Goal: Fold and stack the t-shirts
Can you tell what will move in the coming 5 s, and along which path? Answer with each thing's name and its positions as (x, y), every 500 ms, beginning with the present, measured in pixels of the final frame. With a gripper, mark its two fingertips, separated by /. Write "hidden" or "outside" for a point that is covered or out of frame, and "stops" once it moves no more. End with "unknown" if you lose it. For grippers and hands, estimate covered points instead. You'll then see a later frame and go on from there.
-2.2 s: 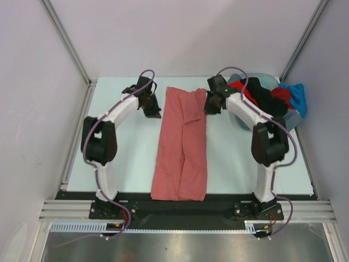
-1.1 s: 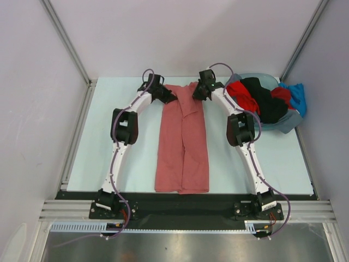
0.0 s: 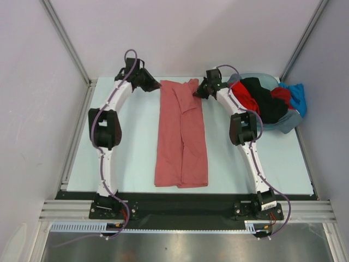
robot's left gripper: (160, 87)/(161, 85) (154, 143)/(160, 141) (151, 163)/(158, 161) (149, 174)/(156, 172) (150, 176)/(158, 173) (155, 182)/(161, 180) (156, 185)/(160, 183) (157, 185)/(157, 185) (156, 185)/(156, 185) (156, 185)/(156, 185) (159, 170)/(163, 169)
robot's right gripper: (195, 94)/(195, 94) (195, 106)/(201, 108) (186, 163)/(186, 163) (185, 172)/(185, 172) (182, 181)/(182, 181) (199, 173)/(207, 173) (202, 182)/(211, 183) (204, 183)/(204, 183) (210, 183)/(210, 183) (210, 183)/(210, 183) (207, 179)/(215, 181)

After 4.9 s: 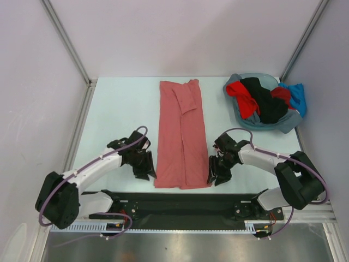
robot's left gripper: (150, 179)/(156, 177) (186, 170)/(189, 170) (188, 177)/(191, 177) (186, 181)/(190, 181) (187, 181)/(187, 181) (183, 182)/(183, 182) (180, 183)/(181, 183) (166, 167)/(173, 167) (146, 185)/(152, 183) (151, 184)/(157, 182) (157, 185)/(157, 185)
robot's right gripper: (208, 183)/(215, 184) (209, 175)/(217, 176) (209, 175)/(217, 176) (209, 176)/(217, 178) (209, 176)/(217, 178) (207, 177)/(216, 178) (205, 180)/(213, 181) (205, 182)/(211, 183) (203, 182)/(209, 183) (203, 182)/(208, 183) (205, 184)/(207, 184)

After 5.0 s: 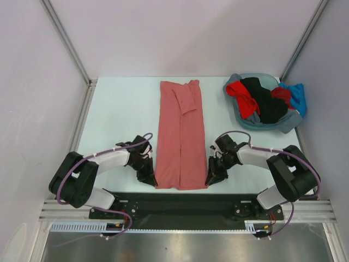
salmon-pink t-shirt: (181, 138) (181, 124) (182, 116) stops
robot's left gripper: (157, 185)/(157, 185) (167, 152)/(167, 152) (165, 114)/(165, 114) (164, 113)/(165, 113) (158, 116)/(162, 115) (169, 137)/(171, 136) (162, 135)/(166, 133) (166, 115)/(169, 113) (149, 118)/(157, 115) (156, 115)/(161, 113) (161, 110)/(161, 110)
robot's right gripper: (205, 184)/(207, 184) (205, 152)/(205, 152) (203, 111)/(203, 111) (202, 111)/(204, 111) (198, 116)/(207, 118) (200, 140)/(201, 140) (202, 134)/(204, 135) (195, 110)/(197, 111) (200, 111)/(210, 116) (202, 115)/(212, 120) (201, 120)/(211, 124)

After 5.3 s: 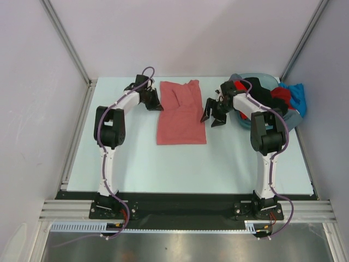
salmon-pink t-shirt: (181, 115) (181, 114) (181, 114) (181, 114) (181, 114) (181, 114) (181, 116) (182, 127) (183, 137) (183, 132) (182, 122)
robot's left gripper: (163, 109)/(163, 109) (162, 108)/(162, 108) (153, 107)/(161, 104) (148, 133)/(154, 127) (156, 146)/(160, 139) (159, 144)/(161, 138) (160, 142)/(161, 140) (161, 147)/(161, 147) (159, 172)/(159, 172) (161, 140)/(161, 140) (156, 109)/(156, 109)
robot's right gripper: (201, 122)/(211, 126) (201, 124)/(211, 128) (201, 125)/(211, 129) (205, 131)/(216, 140) (204, 136)/(209, 144) (204, 137)/(207, 145) (203, 139)/(205, 144) (204, 147)/(204, 147) (211, 173)/(211, 173) (212, 142)/(212, 142) (203, 104)/(203, 104)

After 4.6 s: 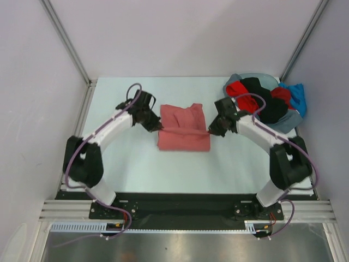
salmon-pink t-shirt: (183, 129) (182, 120) stops
robot's left gripper: (162, 128)/(162, 128) (157, 106)/(157, 106) (161, 104)/(161, 104) (153, 104)/(157, 101) (176, 101)/(179, 99) (166, 100)/(169, 98) (176, 112)/(179, 109) (170, 125)/(174, 123) (173, 131)/(176, 129) (159, 126)/(162, 123) (158, 128)/(163, 125)
robot's right gripper: (210, 132)/(210, 132) (203, 102)/(203, 102) (205, 103)/(205, 103) (204, 96)/(212, 101) (192, 98)/(192, 98) (198, 96)/(198, 96) (195, 106)/(197, 107) (203, 121)/(204, 122) (194, 131)/(195, 132) (204, 123)/(205, 124) (203, 128)/(207, 130)

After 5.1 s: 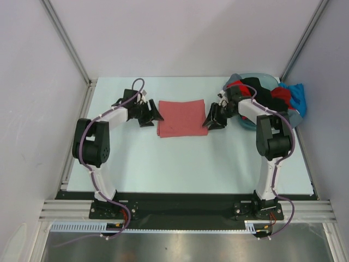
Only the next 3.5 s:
salmon-pink t-shirt: (183, 118) (183, 118) (182, 118) (166, 114) (139, 106) (123, 98) (116, 91) (113, 89)
robot's left gripper: (154, 124)/(163, 119) (157, 108)/(167, 104) (165, 111)/(166, 110) (149, 107)/(149, 107) (116, 97)/(116, 97) (104, 89)/(104, 89) (99, 77)/(99, 77) (85, 74)/(101, 71)
robot's right gripper: (203, 126)/(208, 129) (209, 131)/(216, 133) (211, 137)/(218, 140) (210, 137)/(216, 141) (205, 133)/(212, 137) (201, 129)/(208, 132) (199, 130)/(206, 133) (198, 131)/(205, 134)

